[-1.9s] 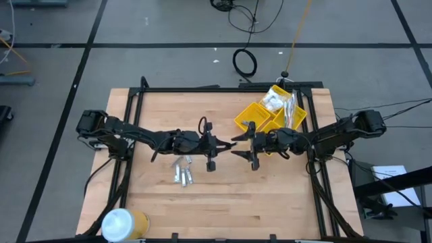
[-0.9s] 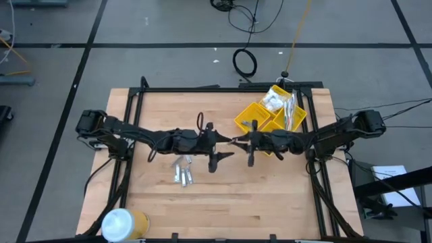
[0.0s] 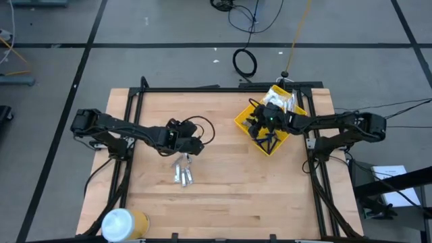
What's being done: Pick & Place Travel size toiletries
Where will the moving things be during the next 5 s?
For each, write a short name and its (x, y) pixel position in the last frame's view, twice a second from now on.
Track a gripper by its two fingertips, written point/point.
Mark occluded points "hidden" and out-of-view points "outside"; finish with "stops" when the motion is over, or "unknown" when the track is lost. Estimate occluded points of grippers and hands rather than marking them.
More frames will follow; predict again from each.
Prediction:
small silver toiletry tube: (178, 161) (178, 161) hidden hidden hidden hidden hidden hidden (223, 144) (227, 143) (227, 144)
robot's left gripper: (188, 125)/(200, 136) (184, 135)/(195, 145) (170, 153)/(182, 162) (161, 155)/(173, 163) (171, 157)/(180, 167) (169, 160)/(175, 167) (172, 163)/(173, 163) (190, 151)/(190, 151) (223, 146)/(223, 146) (227, 145)/(227, 145) (227, 146)/(227, 146)
robot's right gripper: (247, 118)/(249, 115) (243, 122)/(248, 115) (240, 129)/(243, 121) (240, 130)/(242, 122) (240, 130)/(242, 122) (240, 130)/(243, 122) (241, 130)/(243, 122) (239, 130)/(241, 121) (230, 144)/(230, 134) (227, 150)/(226, 139) (227, 142)/(227, 140)

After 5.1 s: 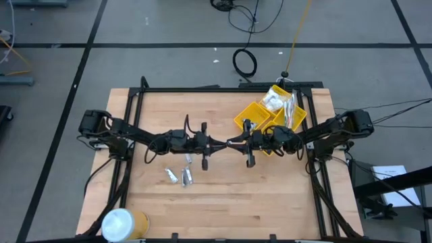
small silver toiletry tube: (227, 144) (237, 132) (247, 121) (248, 122) stops
robot's left gripper: (227, 146)/(227, 147) (225, 138)/(227, 146) (201, 131)/(208, 139) (201, 131)/(208, 139) (192, 159)/(196, 168) (174, 169)/(178, 179) (164, 164)/(162, 174) (158, 159)/(154, 169) (155, 163)/(152, 173) (151, 163)/(148, 173) (160, 165)/(158, 173)
robot's right gripper: (227, 142)/(227, 140) (227, 135)/(227, 133) (249, 113)/(250, 111) (249, 115)/(253, 110) (242, 126)/(245, 118) (240, 135)/(242, 126) (244, 140)/(245, 132) (245, 143)/(246, 135) stops

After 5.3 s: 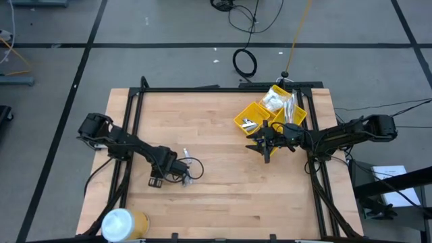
small silver toiletry tube: (171, 175) hidden (202, 177) (234, 150) (237, 150) (239, 150) stops
robot's left gripper: (160, 167)/(159, 173) (162, 171)/(161, 172) (196, 175)/(195, 177) (235, 150)/(235, 151) (242, 151)/(242, 153) stops
robot's right gripper: (245, 145)/(245, 137) (245, 145)/(245, 137) (245, 145)/(245, 137) (246, 150)/(245, 141) (246, 151)/(246, 137) (240, 156)/(239, 143) (243, 157)/(241, 144) (241, 157)/(240, 144) (241, 155)/(240, 143) (241, 154)/(241, 142) (239, 157)/(238, 147)

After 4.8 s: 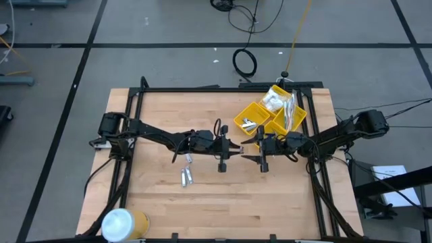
small silver toiletry tube: (242, 150) (241, 148) (240, 147) (244, 132) (247, 122) stops
small silver toiletry tube: (188, 156) (188, 156) (188, 156) (188, 156) (188, 156) (188, 156) hidden hidden hidden hidden (239, 148)
robot's left gripper: (244, 150)/(244, 151) (243, 150)/(243, 152) (243, 150)/(243, 154) (230, 132)/(233, 145) (212, 136)/(218, 147) (200, 142)/(207, 151) (186, 150)/(195, 154) (183, 158)/(192, 161) (186, 160)/(189, 162) (204, 148)/(205, 149) (237, 148)/(237, 150)
robot's right gripper: (241, 155)/(240, 143) (236, 156)/(236, 149) (236, 154)/(236, 150) (238, 129)/(239, 126) (247, 114)/(251, 109) (244, 118)/(252, 107) (242, 125)/(247, 113) (241, 129)/(246, 117) (241, 130)/(245, 118) (240, 133)/(244, 120) (240, 147)/(241, 132)

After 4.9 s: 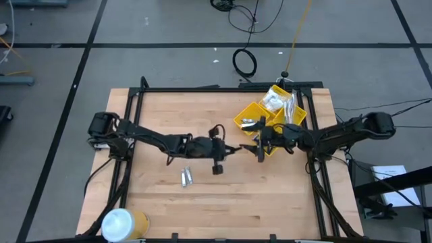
small silver toiletry tube: (238, 148) (242, 146) (243, 145) (242, 145) (242, 146) (243, 142) (246, 122) hidden hidden hidden hidden
robot's left gripper: (234, 147)/(234, 149) (241, 151)/(240, 153) (241, 146)/(241, 148) (240, 147)/(240, 149) (240, 147)/(240, 149) (237, 142)/(238, 148) (217, 128)/(222, 139) (209, 130)/(215, 140) (183, 163)/(191, 170) (178, 178)/(187, 183) (162, 181)/(171, 184)
robot's right gripper: (240, 144)/(241, 130) (240, 152)/(241, 137) (242, 158)/(240, 143) (241, 154)/(240, 139) (236, 152)/(236, 143) (235, 145)/(236, 143) (247, 117)/(248, 116) (247, 116)/(253, 110) (238, 129)/(241, 119) (238, 131)/(240, 121) (237, 134)/(239, 123)

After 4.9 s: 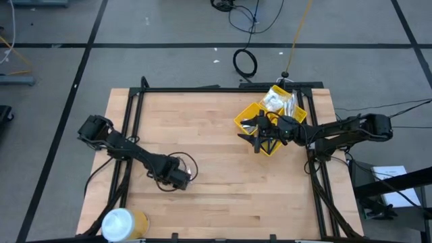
small silver toiletry tube: hidden hidden hidden hidden (224, 141) (237, 144) (237, 143) (240, 134) (246, 121) stops
robot's left gripper: (164, 180)/(174, 184) (169, 178)/(175, 182) (174, 175)/(176, 178) (189, 145)/(190, 146) (227, 141)/(227, 143) (236, 145)/(236, 147) (237, 147)/(237, 151) (232, 133)/(236, 143) (225, 129)/(231, 142) (213, 135)/(221, 145) (212, 137)/(220, 147)
robot's right gripper: (237, 134)/(239, 123) (237, 134)/(239, 123) (237, 134)/(239, 124) (237, 139)/(238, 128) (233, 150)/(233, 137) (233, 149)/(232, 138) (232, 145)/(232, 143) (232, 135)/(233, 134) (247, 116)/(248, 115) (247, 117)/(250, 114) (246, 118)/(252, 113)

